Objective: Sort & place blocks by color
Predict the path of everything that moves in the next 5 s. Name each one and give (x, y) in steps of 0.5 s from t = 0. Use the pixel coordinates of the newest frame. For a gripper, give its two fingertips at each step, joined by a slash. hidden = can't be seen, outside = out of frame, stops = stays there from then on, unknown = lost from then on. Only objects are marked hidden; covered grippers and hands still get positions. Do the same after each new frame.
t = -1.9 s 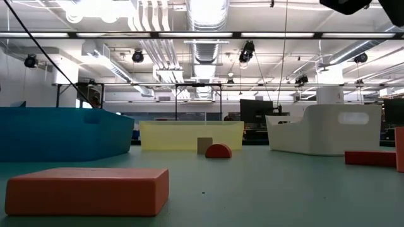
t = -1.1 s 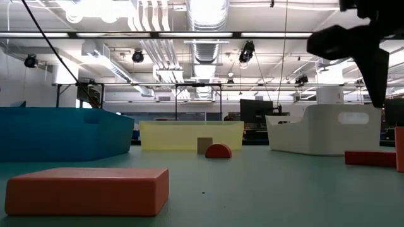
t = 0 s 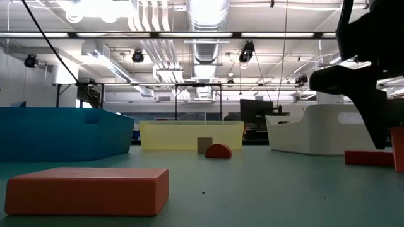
orange rectangular block: (401, 149) (399, 149) (391, 140) (282, 42) hidden hidden hidden hidden hidden hidden hidden
robot's right gripper: outside/(388, 152) outside/(393, 154) outside/(384, 138) (291, 38)/(286, 51) outside outside outside outside outside outside outside

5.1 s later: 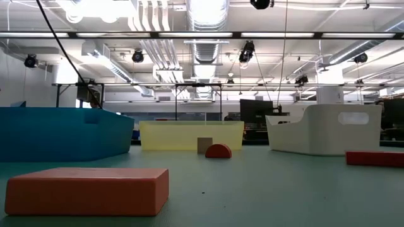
orange rectangular block: hidden hidden hidden (180, 88) (176, 123) (173, 134) (174, 138) (175, 143) stops
robot's left gripper: outside outside (170, 35)/(175, 28) (181, 88)/(187, 85) (171, 121)/(177, 120) (169, 127)/(175, 127) (167, 128)/(173, 128) (167, 127)/(174, 127) (176, 74)/(183, 69) (178, 7)/outside outside
robot's right gripper: outside outside outside outside outside outside outside outside outside outside/(230, 14) (218, 30)/(234, 47)

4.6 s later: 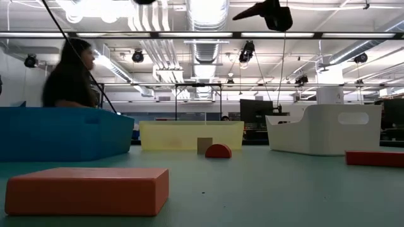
tan wooden cube: (205, 146) (205, 146) (205, 146) (205, 146) (205, 146) (205, 146) (205, 146) (204, 142) (210, 119) (231, 84) (262, 71)
robot's right gripper: outside/(232, 20) (213, 38)/(231, 53) (198, 84)/(219, 90) (191, 118)/(212, 121) (192, 123)/(212, 125) (195, 141)/(215, 141) (197, 141)/(213, 141) (199, 141)/(211, 141) (201, 116)/(212, 116) (225, 77)/(235, 79) (255, 64)/(264, 65)

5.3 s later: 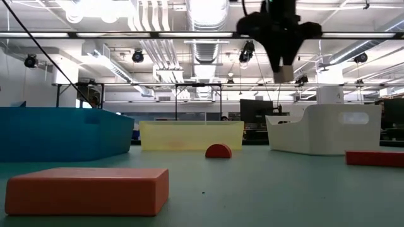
robot's left gripper: outside outside outside outside outside outside outside (195, 70)/(188, 66) (222, 103)/(217, 101) (217, 134)/(213, 136) (216, 148)/(211, 152)
robot's right gripper: (278, 73)/(286, 73) (310, 92)/(318, 92) (322, 115)/(331, 115) (322, 130)/(331, 129) (320, 134)/(331, 132) (315, 126)/(330, 125) (279, 69)/(291, 74) (272, 22)/(282, 32) outside/(296, 13) outside/(304, 4) outside/(304, 6)

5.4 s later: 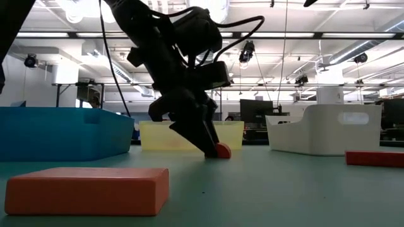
red semicircle block: (218, 151) (185, 83) (126, 59) hidden hidden hidden hidden hidden hidden hidden hidden
robot's left gripper: (215, 146)/(212, 148) (197, 82)/(194, 80) (125, 59)/(118, 53) (73, 106)/(66, 103) (84, 133)/(77, 132) (91, 147)/(85, 147) (92, 145)/(85, 145) (102, 114)/(96, 110) (125, 67)/(122, 57) (128, 65)/(127, 56) (128, 66)/(127, 57)
robot's right gripper: outside/(305, 6) outside/(300, 9) (286, 0)/(297, 12) (282, 1)/(294, 12) (282, 1)/(294, 12) (282, 1)/(294, 12) (282, 1)/(294, 12) outside/(285, 1) (285, 7)/(301, 24) (341, 67)/(350, 77) (371, 128)/(368, 127)

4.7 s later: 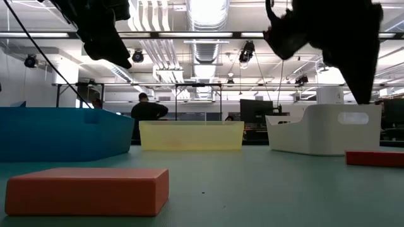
long red block: (376, 159) (376, 159) (376, 159) (350, 124) (323, 89) (307, 67) hidden hidden hidden hidden hidden
robot's left gripper: (128, 66)/(127, 57) (128, 66)/(127, 58) (127, 69)/(126, 61) (127, 68)/(126, 60) (132, 59)/(131, 50) (156, 24)/(156, 10) outside outside outside outside outside
robot's right gripper: (362, 99)/(365, 104) (382, 136)/(377, 134) (394, 158)/(386, 154) (388, 164)/(383, 161) (372, 130)/(369, 133) (260, 31)/(265, 41) outside outside outside outside outside

